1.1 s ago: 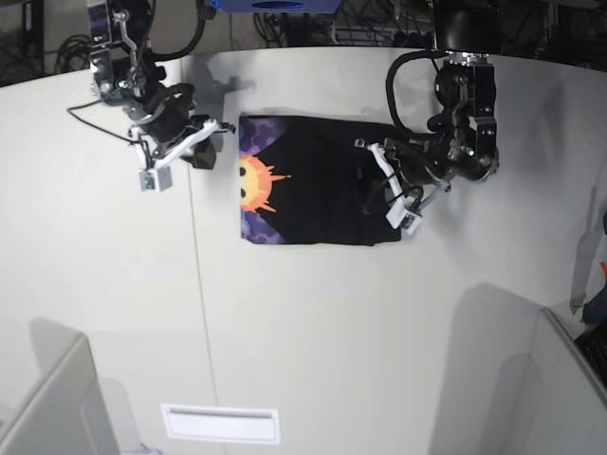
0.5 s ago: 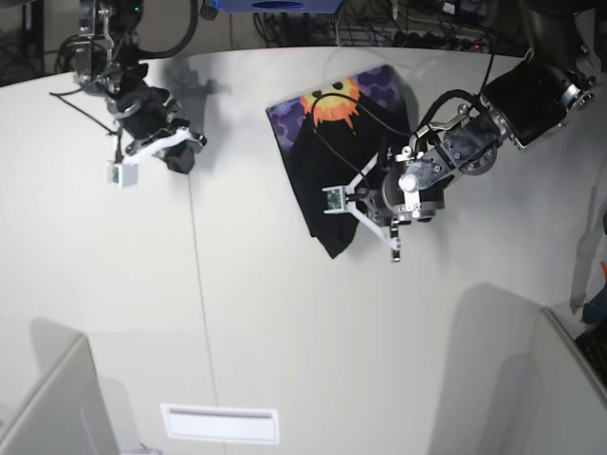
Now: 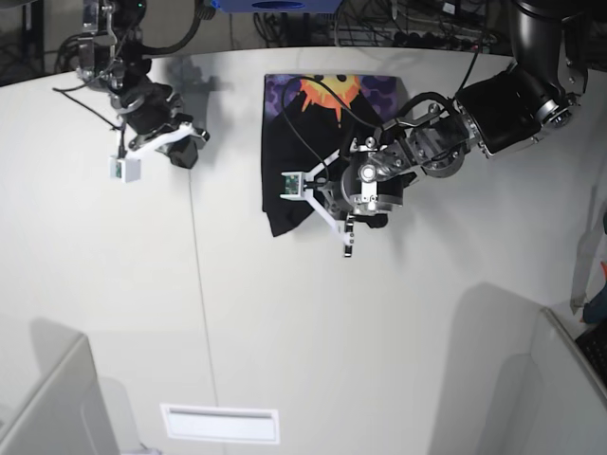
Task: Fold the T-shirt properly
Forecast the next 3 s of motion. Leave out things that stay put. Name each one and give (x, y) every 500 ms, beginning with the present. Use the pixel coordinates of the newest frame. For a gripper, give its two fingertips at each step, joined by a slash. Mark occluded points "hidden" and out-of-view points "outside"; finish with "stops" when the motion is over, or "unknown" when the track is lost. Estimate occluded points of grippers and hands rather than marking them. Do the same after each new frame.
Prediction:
black T-shirt with sun print: (328, 150) (328, 163) (328, 174) stops
robot's left gripper: (333, 205)/(333, 199) (335, 205)/(335, 200) (332, 245)/(333, 210) (407, 282)/(407, 282) (468, 120)/(468, 120) outside outside
robot's right gripper: (185, 172)/(184, 172) (177, 173)/(177, 173) (177, 172)/(177, 172) (148, 167)/(148, 167) (129, 68)/(129, 68) outside outside

